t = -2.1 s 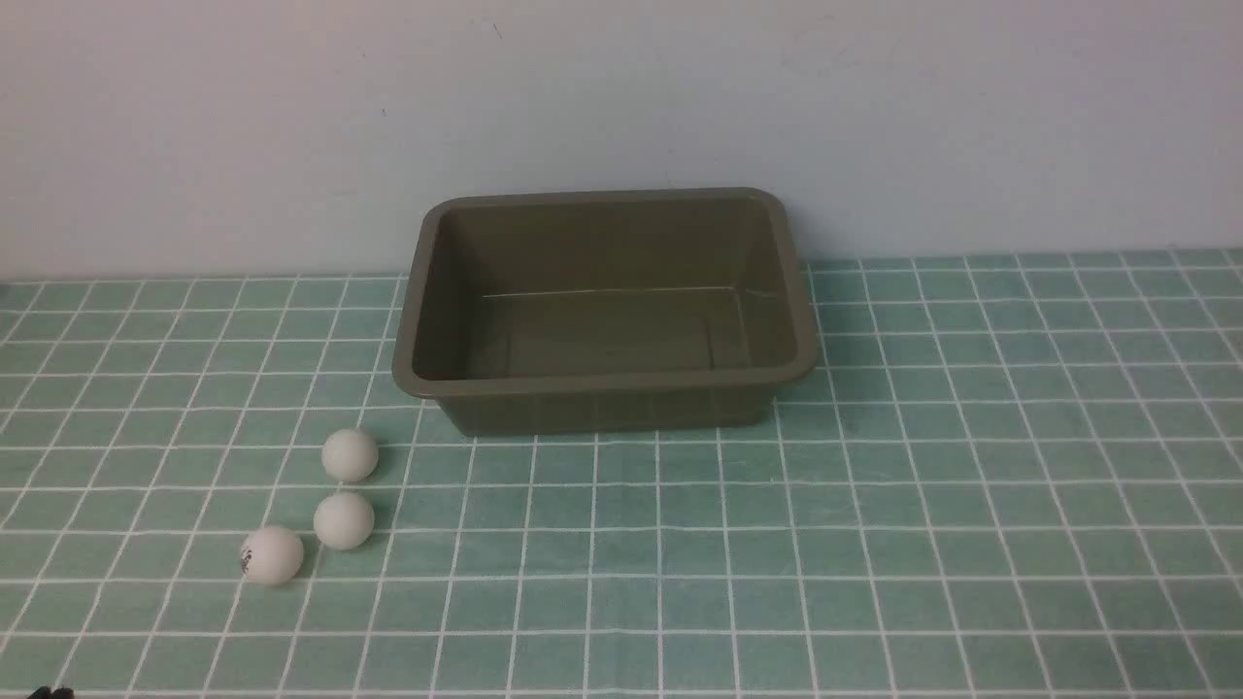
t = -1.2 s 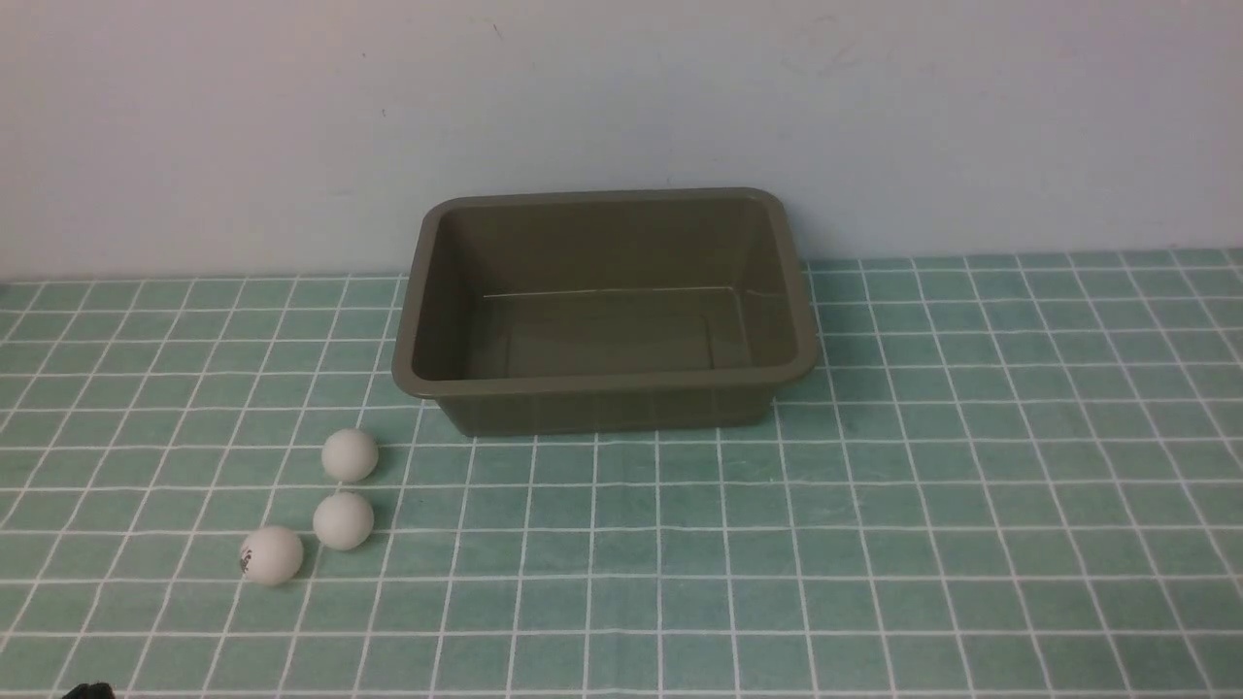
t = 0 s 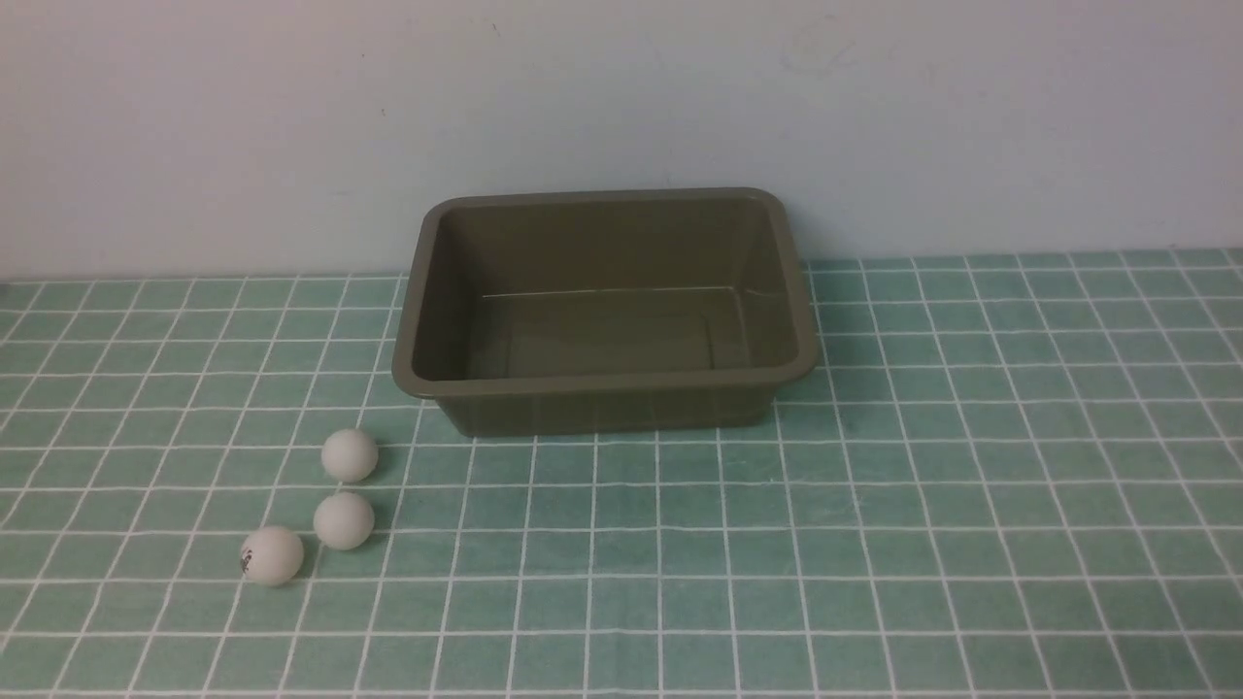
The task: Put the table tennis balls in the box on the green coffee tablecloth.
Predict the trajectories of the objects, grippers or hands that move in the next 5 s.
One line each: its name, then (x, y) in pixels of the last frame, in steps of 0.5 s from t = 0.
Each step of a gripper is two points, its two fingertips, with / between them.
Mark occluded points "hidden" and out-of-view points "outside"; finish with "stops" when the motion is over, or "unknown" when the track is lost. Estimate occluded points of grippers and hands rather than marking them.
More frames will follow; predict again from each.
white table tennis ball with logo: (272, 555) (272, 555) (272, 555) (272, 555) (272, 555) (271, 556) (270, 557) (270, 560) (314, 505) (386, 411) (459, 318)
robot's left gripper: outside (183, 371)/(183, 371) (193, 482)/(204, 482) (189, 481)/(264, 481) (236, 523)/(303, 522) (246, 535)/(306, 534) (252, 543)/(297, 542) (250, 545)/(292, 545) (213, 479)/(258, 482) (430, 275)/(469, 279) (516, 308)/(563, 321)

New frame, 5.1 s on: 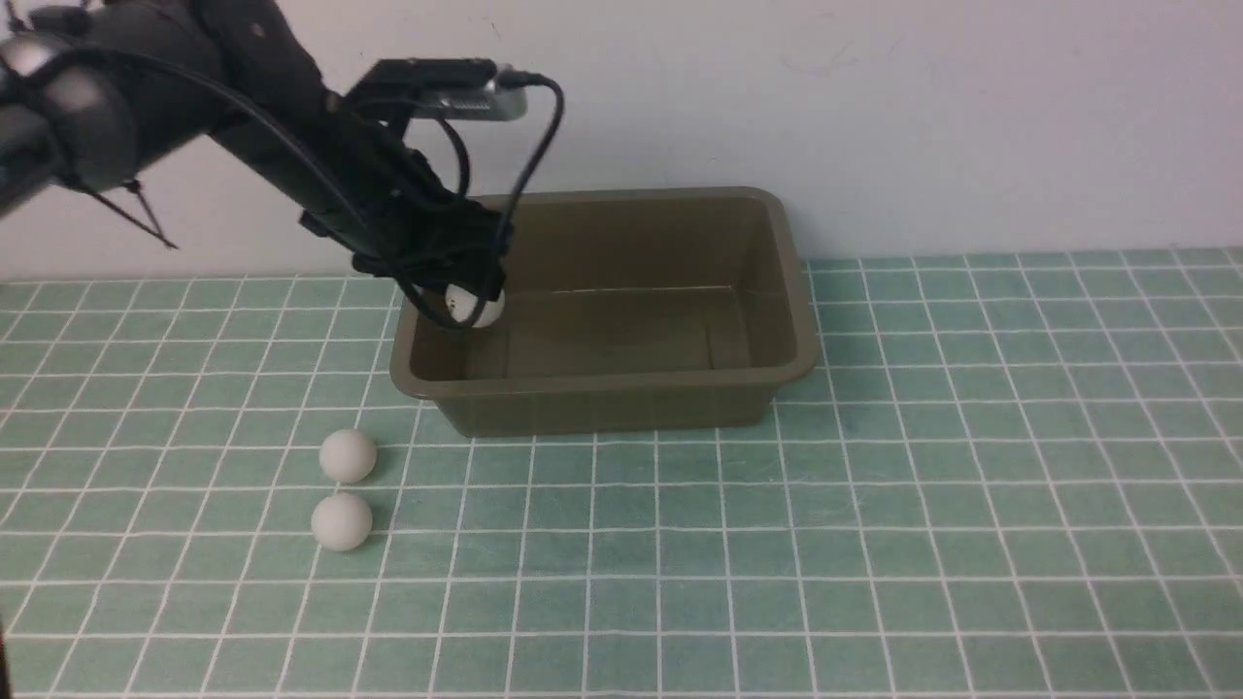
white table tennis ball with logo: (474, 299) (534, 356) (563, 367) (583, 367) (600, 367) stops
white table tennis ball: (350, 454) (350, 454) (350, 454) (350, 454) (342, 452) (303, 443) (351, 369) (497, 254) (520, 341) (559, 349) (578, 340)
robot's left gripper: (510, 296)/(563, 312) (286, 204)/(350, 229) (316, 396)/(372, 418) (337, 440)/(389, 461) (268, 412)/(311, 435) (448, 207)/(492, 216) (509, 310)/(546, 322) (431, 196)/(500, 221) (244, 391)/(320, 421) (308, 448)/(371, 480) (327, 486)/(386, 517)

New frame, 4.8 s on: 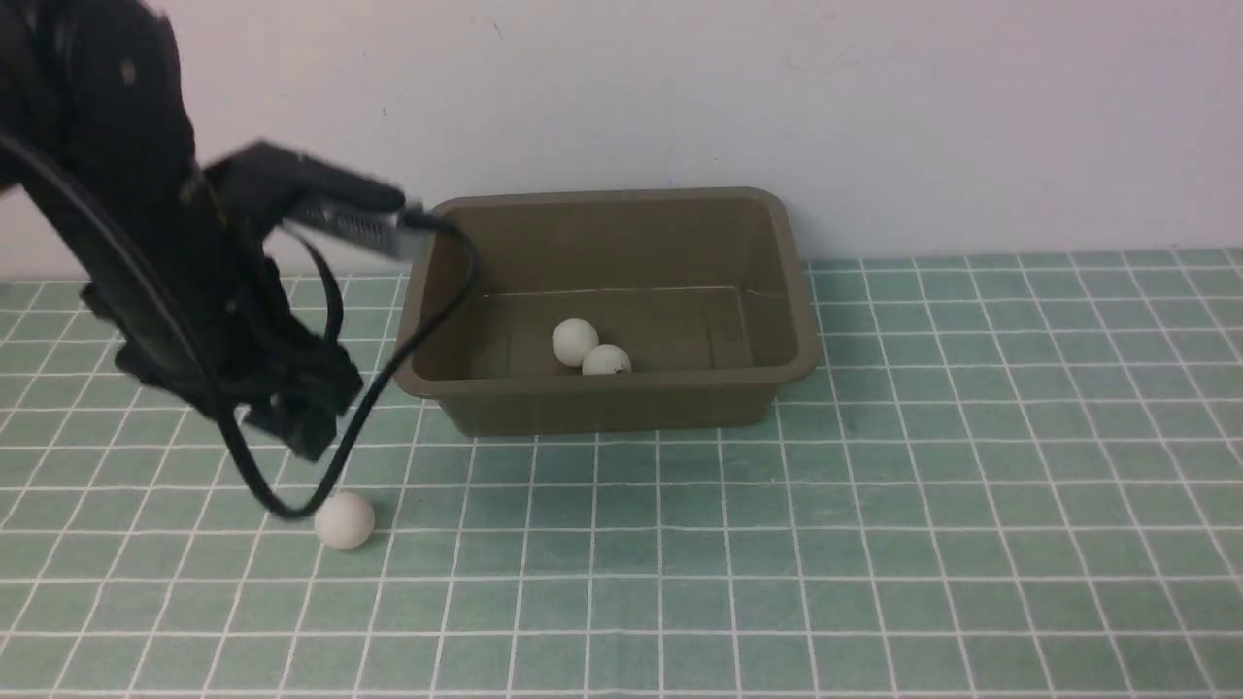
white table tennis ball: (344, 520) (344, 520) (341, 523) (303, 547) (381, 362) (486, 282) hidden (552, 390) (565, 388) (554, 390) (545, 390)
robot's left gripper: (322, 480)/(381, 511) (333, 494)/(386, 522) (290, 546)/(333, 570) (390, 263)/(438, 282) (485, 281)/(524, 298) (491, 323)/(539, 344) (482, 238)/(511, 251) (395, 205)/(395, 205) (337, 355)/(337, 355) (252, 479)/(253, 479) (264, 615)/(266, 615)

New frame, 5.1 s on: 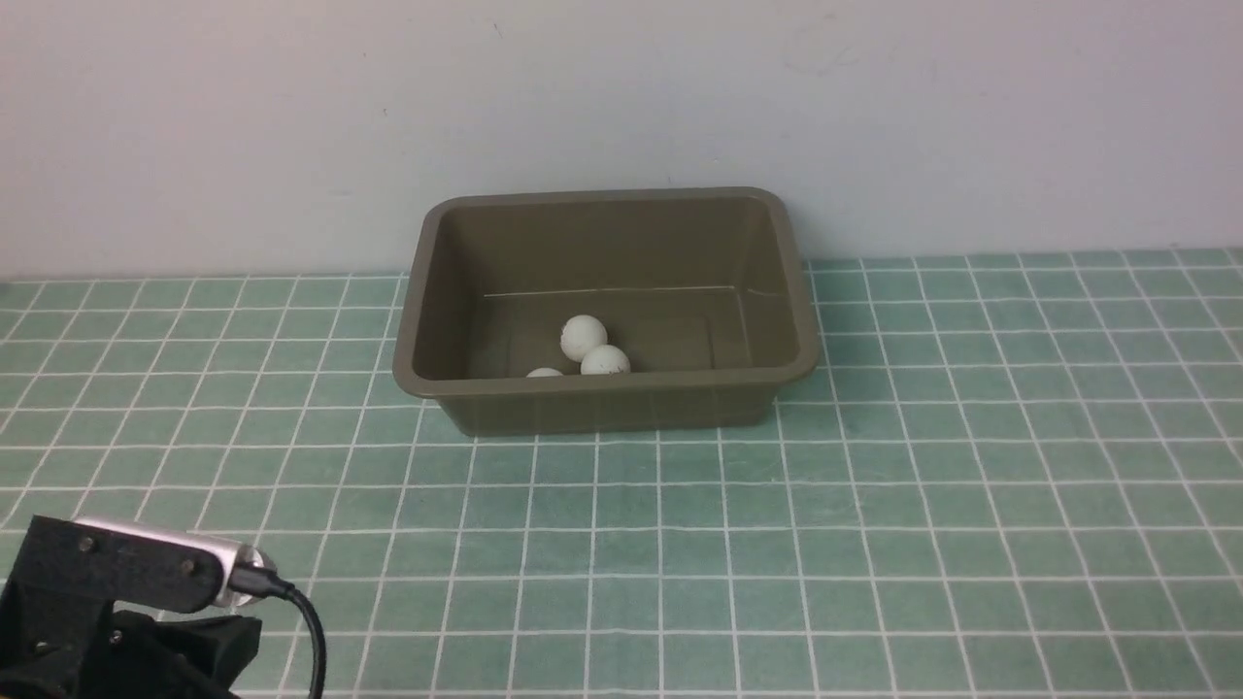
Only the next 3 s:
robot's left gripper: (265, 626)/(267, 626) (129, 587)/(132, 587) outside outside (73, 685)/(76, 685) outside outside

